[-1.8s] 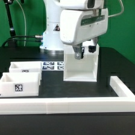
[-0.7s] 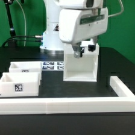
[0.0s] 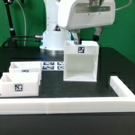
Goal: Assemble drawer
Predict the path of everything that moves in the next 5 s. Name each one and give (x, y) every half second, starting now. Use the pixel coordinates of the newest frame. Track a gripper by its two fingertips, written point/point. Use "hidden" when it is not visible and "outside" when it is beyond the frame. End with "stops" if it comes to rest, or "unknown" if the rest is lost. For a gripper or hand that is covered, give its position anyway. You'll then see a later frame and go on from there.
white drawer housing: (81, 61) (81, 61) (81, 61) (81, 61) (81, 61) (80, 61) (78, 61) (79, 62) (80, 68) (81, 74) (80, 74)
gripper: (80, 44)/(94, 41) (78, 38)/(97, 39) (84, 40)/(104, 40) (85, 45)/(104, 44) (86, 49)/(105, 47) (93, 48)/(97, 48) (94, 48)/(96, 48) (94, 48)/(95, 48) (96, 56)/(97, 56) (98, 59)/(100, 58) (96, 59)/(98, 59)

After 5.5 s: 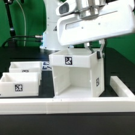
white drawer housing: (78, 74) (85, 73) (91, 73) (95, 73) (100, 74) (104, 74) (104, 76) stops
gripper: (97, 58)/(98, 58) (99, 57)/(100, 57) (100, 56)/(101, 56) (101, 59)/(102, 58) (110, 60)/(111, 59) (112, 60)/(114, 59) (109, 62)/(117, 58) (103, 56)/(116, 50) (87, 41)/(102, 32) (65, 46)/(89, 42) (49, 48)/(74, 46)

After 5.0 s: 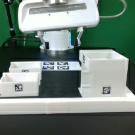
white drawer housing: (104, 76) (104, 76) (104, 76) (104, 76) (104, 76) (104, 76) (104, 76) (104, 76) (104, 76) (107, 74) (104, 75)
white drawer with knob: (20, 84) (20, 84) (20, 84) (20, 84) (20, 84) (20, 84) (19, 84) (20, 84) (24, 81) (35, 75) (32, 77)
gripper: (49, 48)/(74, 46) (41, 56)/(64, 54) (32, 67)/(55, 65) (31, 68)/(54, 66) (26, 79)/(48, 77) (26, 86)/(47, 85) (30, 86)/(43, 85) (36, 86)/(37, 86) (44, 80)/(46, 80) (50, 75)/(51, 75) (43, 77)/(45, 77)

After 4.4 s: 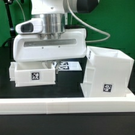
white drawer housing: (107, 74) (104, 75) stops
white drawer with knob: (35, 74) (33, 77) (34, 79) (44, 81) (50, 81) (52, 83) (52, 84) (54, 85) (59, 85) (66, 85) (69, 86)
gripper: (50, 75)/(52, 75) (45, 77)/(46, 76) (42, 77)/(43, 77) (48, 78)/(49, 78) (49, 79)/(49, 78) (50, 80)/(50, 79) (49, 81)/(49, 80) (54, 82)/(54, 81) (61, 82)/(61, 82) (63, 83)/(63, 82) (67, 83)/(67, 83)

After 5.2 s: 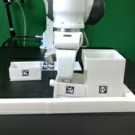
white drawer with knob: (70, 86) (72, 86) (71, 86) (73, 86) (73, 86) (73, 86) (73, 86) (73, 86) stops
gripper: (67, 83)/(67, 83) (68, 83)/(68, 83) (68, 83)/(68, 83) (69, 83)/(69, 83) (69, 83)/(69, 83) (69, 83)/(69, 83) (69, 84)/(69, 83) (68, 84)/(68, 83) stops

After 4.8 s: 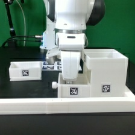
gripper: (68, 84)/(68, 84) (67, 84)/(67, 84) (67, 84)/(67, 84) (66, 85)/(66, 84) (66, 85)/(66, 84) (67, 85)/(67, 84) (66, 84)/(66, 84) (65, 85)/(65, 84) (67, 85)/(67, 84) (67, 85)/(67, 85) (66, 85)/(66, 84)

